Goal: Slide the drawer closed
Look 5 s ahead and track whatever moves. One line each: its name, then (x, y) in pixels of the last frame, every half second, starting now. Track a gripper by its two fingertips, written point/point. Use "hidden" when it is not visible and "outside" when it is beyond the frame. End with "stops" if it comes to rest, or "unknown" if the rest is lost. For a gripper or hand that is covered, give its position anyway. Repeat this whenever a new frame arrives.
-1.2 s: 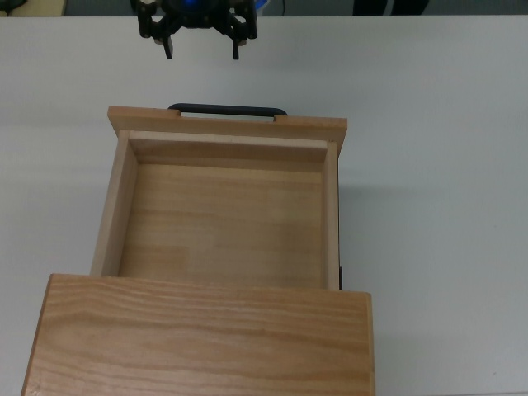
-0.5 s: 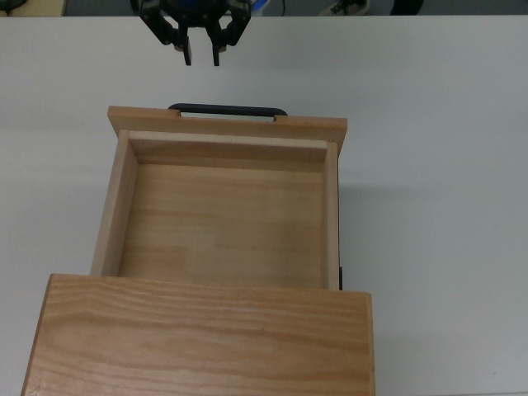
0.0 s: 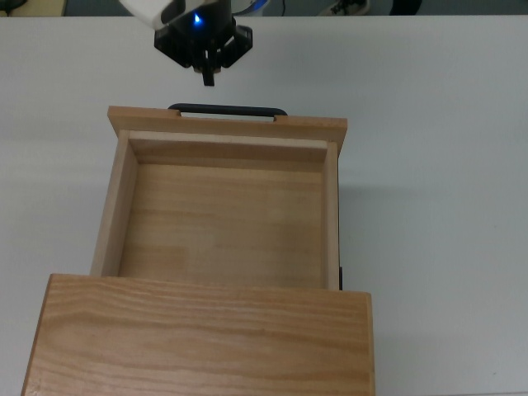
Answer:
wooden drawer with black handle: (224, 206) (224, 212) (219, 259) (212, 323) (207, 363) (205, 383) stops
gripper: (211, 84)/(211, 84) (211, 127)/(212, 127) (207, 166)/(207, 166) (209, 238)/(209, 238) (204, 282)/(204, 283) (203, 291)/(204, 291) (204, 231)/(204, 231) (199, 111)/(200, 111) (188, 49)/(209, 52) (171, 39)/(225, 46) (164, 37)/(228, 42)

